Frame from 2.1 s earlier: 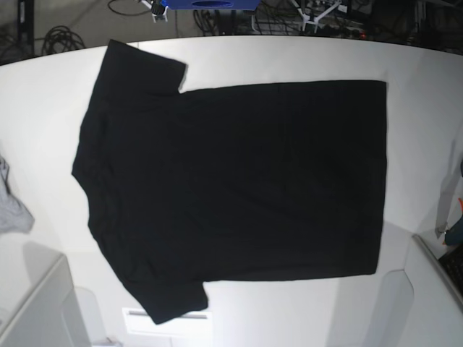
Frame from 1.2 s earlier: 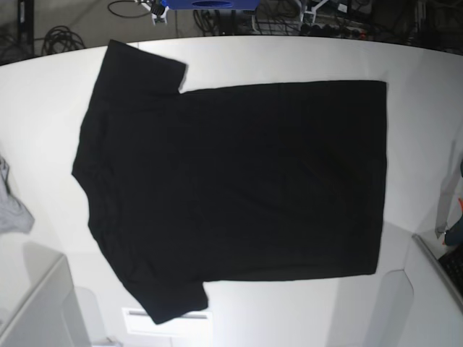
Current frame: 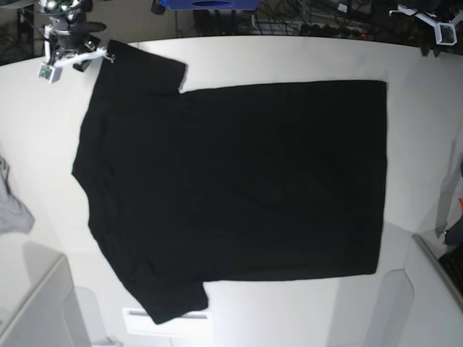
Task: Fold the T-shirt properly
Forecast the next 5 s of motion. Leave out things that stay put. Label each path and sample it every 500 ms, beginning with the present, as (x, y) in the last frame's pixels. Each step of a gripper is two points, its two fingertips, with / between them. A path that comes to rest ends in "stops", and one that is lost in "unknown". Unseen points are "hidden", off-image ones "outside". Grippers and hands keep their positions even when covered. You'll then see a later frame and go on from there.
black T-shirt: (226, 181) (226, 181) (226, 181) (226, 181) (226, 181) (236, 159) (236, 172) (237, 186) (238, 193) stops
robot's left gripper: (435, 55)/(424, 55) (432, 80)/(410, 82) (426, 75)/(404, 77) (403, 86)/(382, 89) (371, 100)/(364, 101) (381, 88)/(381, 88) (381, 98)/(381, 98) (389, 125)/(389, 125) (390, 141)/(389, 141) (384, 157)/(384, 157) (428, 157)/(403, 174)
robot's right gripper: (79, 74)/(79, 73) (77, 106)/(70, 98) (104, 103)/(95, 95) (102, 94)/(100, 93) (102, 92)/(101, 92) (101, 78)/(101, 78) (99, 115)/(99, 115) (99, 155)/(99, 155) (105, 178)/(105, 177) (106, 182)/(106, 181) (87, 188)/(75, 175)

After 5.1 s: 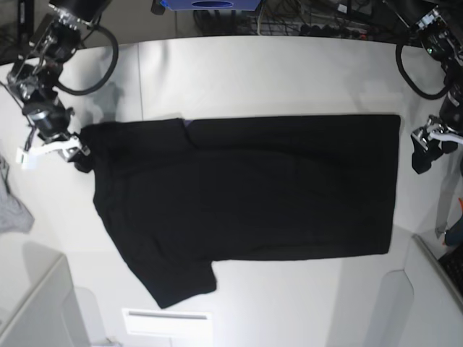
black T-shirt: (238, 197) (238, 197) (237, 196) (233, 192) (231, 162) (232, 140) (232, 133) stops
robot's left gripper: (443, 153)/(417, 171) (400, 120)/(382, 136) (394, 131)/(376, 147) (381, 131)/(380, 131) (386, 95)/(385, 96) (384, 69)/(383, 70) (385, 67)/(383, 68) (412, 64)/(390, 69) (461, 101)/(440, 109) (453, 110)/(443, 113) (459, 104)/(440, 113)
robot's right gripper: (82, 175)/(70, 163) (87, 130)/(79, 111) (90, 145)/(81, 126) (91, 136)/(90, 135) (78, 100)/(77, 98) (80, 78)/(79, 77) (77, 75)/(76, 73) (75, 80)/(68, 67) (65, 167)/(53, 156) (108, 227)/(92, 216) (129, 226)/(110, 219)

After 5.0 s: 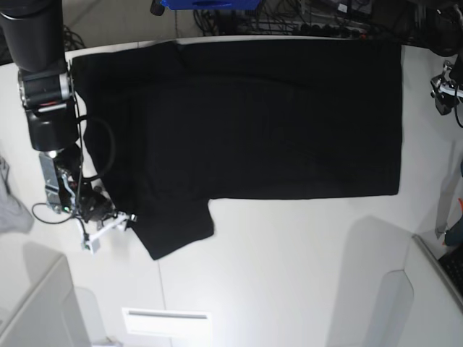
black T-shirt: (232, 129) (232, 129) (231, 129) (231, 129) (229, 129) (229, 126) (232, 114) (232, 103) (233, 92) (236, 88) (236, 87)
robot's left gripper: (459, 104)/(440, 113) (448, 155)/(430, 165) (408, 195)/(383, 204) (399, 196)/(374, 205) (388, 195)/(387, 196) (398, 178)/(397, 178) (426, 157)/(425, 157) (422, 149)/(421, 149) (415, 104)/(414, 103) (414, 84)/(413, 84) (405, 75)/(404, 75)
robot's right gripper: (129, 226)/(110, 219) (128, 221)/(128, 220) (121, 218)/(120, 218) (121, 218)/(120, 218) (121, 218)/(120, 218) (124, 217)/(123, 217) (106, 202)/(106, 202) (99, 196)/(98, 196) (84, 155)/(83, 155) (89, 114)/(88, 113) (89, 109)/(88, 108)

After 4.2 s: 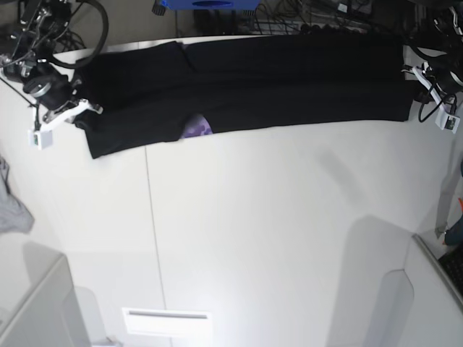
black T-shirt: (236, 88) (236, 87) (236, 86) (236, 86) (238, 107) (239, 122) (239, 124) (239, 125) (253, 125) (241, 125) (225, 125)
robot's left gripper: (416, 99)/(415, 99) (413, 83)/(412, 83) (410, 77)/(400, 73) (402, 75)/(402, 75) (383, 97)/(383, 97) (392, 147)/(391, 147) (426, 118)/(399, 120) (396, 129)/(371, 133) (390, 125)/(389, 125) (353, 127)/(352, 127) (284, 143)/(282, 143)
robot's right gripper: (87, 132)/(86, 132) (89, 111)/(88, 111) (96, 108)/(81, 102) (105, 112)/(105, 112) (96, 134)/(96, 134) (93, 162)/(93, 161) (108, 157)/(107, 157) (109, 152)/(109, 152) stops

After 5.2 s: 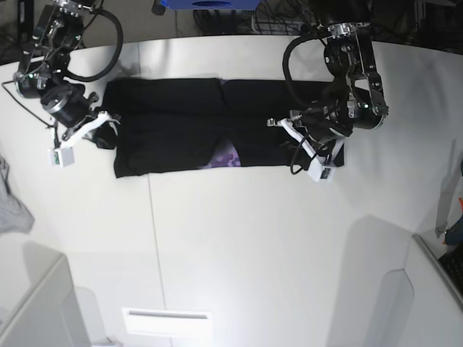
black T-shirt: (224, 125) (222, 125) (221, 125) (221, 125) (221, 125) (221, 125) (221, 125) (216, 126) (190, 129) (189, 131) (194, 134)
robot's left gripper: (280, 145)/(278, 144) (271, 136)/(269, 136) (264, 136)/(262, 136) (269, 138)/(256, 136) (223, 144)/(208, 139) (394, 131)/(394, 131) (394, 100)/(394, 100) (338, 124)/(338, 124) (290, 131)/(290, 131) (280, 134)/(279, 134) (262, 130)/(262, 130)
robot's right gripper: (109, 152)/(109, 152) (109, 153)/(109, 153) (109, 153)/(109, 153) (109, 153)/(109, 153) (108, 153)/(108, 153) (130, 152)/(108, 145) (127, 141)/(103, 136) (140, 139)/(121, 137) (103, 141)/(101, 141) (153, 160)/(151, 160) (179, 161)/(177, 161)

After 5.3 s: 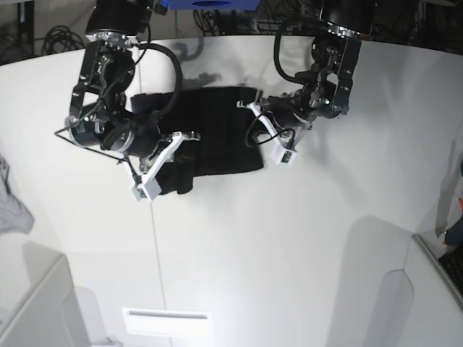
black T-shirt: (197, 135) (200, 135) (205, 134) (205, 133) (206, 132) (208, 130) (209, 128) (210, 128) (210, 128) (207, 126) (229, 122)
robot's left gripper: (249, 131)/(249, 131) (251, 132)/(251, 132) (257, 128)/(257, 128) (321, 105)/(321, 105) (347, 96)/(347, 96) (366, 98)/(366, 98) (362, 97)/(362, 97) (325, 130)/(298, 120) (266, 135)/(240, 134) (240, 129)/(236, 129) (259, 159)/(257, 154)
robot's right gripper: (189, 163)/(186, 163) (197, 163)/(194, 163) (214, 160)/(212, 160) (212, 153)/(209, 153) (228, 151)/(215, 151) (263, 144)/(242, 147) (286, 156)/(263, 167) (173, 151)/(173, 151) (165, 145)/(165, 145) (140, 148)/(139, 148) (117, 129)/(116, 129)

